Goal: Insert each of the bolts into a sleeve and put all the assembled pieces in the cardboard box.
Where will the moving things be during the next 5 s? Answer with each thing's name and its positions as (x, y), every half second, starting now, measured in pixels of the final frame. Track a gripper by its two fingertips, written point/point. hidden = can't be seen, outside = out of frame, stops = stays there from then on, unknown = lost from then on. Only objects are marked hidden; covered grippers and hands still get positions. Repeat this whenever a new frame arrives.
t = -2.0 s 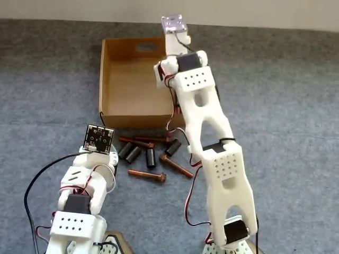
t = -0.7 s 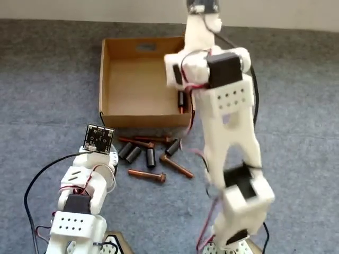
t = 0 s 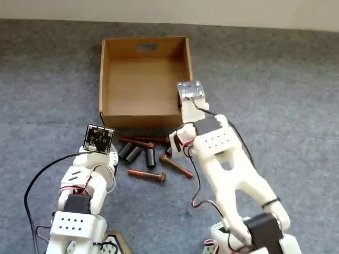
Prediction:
right gripper: (183, 154)/(197, 150) (171, 152)/(186, 149) (166, 148)/(183, 146) (166, 148)/(181, 147) (170, 149)/(182, 149) (179, 153)/(189, 152) (200, 171)/(209, 169) (208, 179)/(217, 175) (208, 179)/(217, 175) (208, 179)/(218, 175) (213, 173)/(222, 169)

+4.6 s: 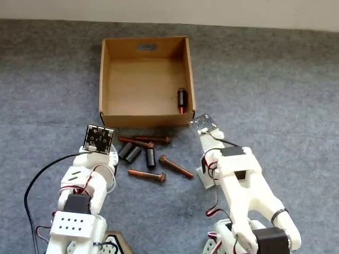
left gripper: (105, 149)/(111, 148) (105, 147)/(112, 146) (109, 147)/(117, 148) (121, 152)/(128, 157) (132, 157)/(140, 167) (139, 161)/(147, 174) (141, 163)/(147, 177) (142, 166)/(147, 180) (142, 168)/(147, 185) (144, 167)/(148, 183) (145, 171)/(147, 185)
right gripper: (208, 179)/(218, 175) (214, 171)/(224, 167) (216, 165)/(226, 162) (213, 162)/(223, 160) (210, 159)/(220, 157) stops

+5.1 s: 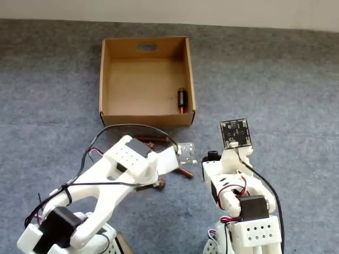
black sleeve: (213, 158) (214, 157) (215, 157) (225, 156) (230, 155) stops
left gripper: (145, 172)/(147, 185) (147, 176)/(147, 188) (148, 177)/(147, 191) (147, 174)/(148, 188) (147, 173)/(149, 188) (147, 177)/(148, 189) (145, 179)/(147, 187) (142, 179)/(144, 185) (134, 181)/(137, 186) (135, 182)/(138, 187) (138, 179)/(142, 185)
right gripper: (208, 159)/(218, 158) (208, 158)/(219, 157) (210, 158)/(220, 157) (219, 156)/(230, 157) (224, 155)/(235, 157) stops

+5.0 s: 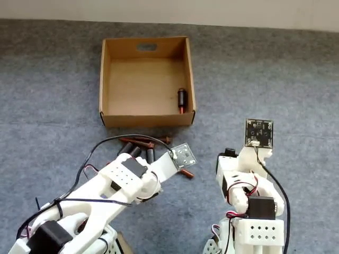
black sleeve: (230, 155) (213, 142) (197, 129) (192, 125) (193, 122) (193, 121) hidden hidden hidden hidden hidden
copper bolt: hidden hidden (122, 115) (123, 107) (136, 104) (156, 96) (188, 90) (196, 92) stops
left gripper: (139, 182)/(142, 187) (129, 150)/(135, 153) (120, 118)/(128, 118) (118, 104)/(129, 104) (130, 101)/(143, 102) (150, 93)/(163, 95) (183, 87)/(195, 90) (191, 88)/(203, 92) stops
right gripper: (224, 155)/(235, 157) (207, 142)/(219, 141) (190, 129)/(203, 126) (186, 125)/(198, 123) (186, 122)/(200, 120) stops

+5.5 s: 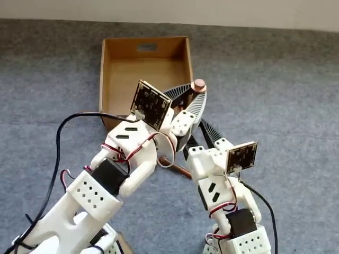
black sleeve: hidden hidden hidden hidden hidden (195, 122) (197, 121) (198, 120) (198, 112) (187, 81) (177, 72)
copper bolt: (198, 92) (198, 98) (199, 105) (199, 111) (198, 115) (196, 120) (197, 120) (199, 118) (198, 111) (188, 79) (177, 71)
left gripper: (193, 87)/(204, 93) (194, 94)/(204, 99) (195, 101)/(205, 105) (194, 106)/(204, 111) (189, 108)/(201, 115) (184, 110)/(198, 119) (158, 117)/(172, 124) (126, 126)/(139, 128) (101, 132)/(113, 132) stops
right gripper: (186, 121)/(201, 120) (188, 122)/(202, 120) (189, 123)/(203, 121) (191, 123)/(204, 122) (190, 123)/(204, 121) (189, 122)/(203, 121) (190, 121)/(204, 119) (191, 119)/(206, 117) (190, 111)/(205, 109) (180, 82)/(195, 79) (170, 74)/(183, 72)

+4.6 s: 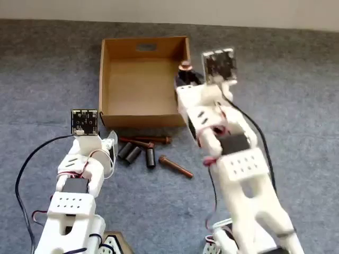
black sleeve: (185, 75) (174, 71) hidden hidden hidden hidden hidden hidden (175, 99) (173, 100) (171, 101)
copper bolt: (185, 72) (174, 71) (172, 78) (169, 85) (167, 95) (167, 100) hidden hidden (175, 102) (173, 102) (171, 103)
right gripper: (179, 76)/(193, 73) (168, 74)/(180, 72) (166, 80)/(177, 78) (164, 87)/(175, 84) (162, 96)/(172, 94) (162, 101)/(174, 98) (166, 101)/(181, 97) (179, 100)/(192, 98) (192, 99)/(204, 98) (195, 100)/(206, 99) (191, 102)/(202, 100)

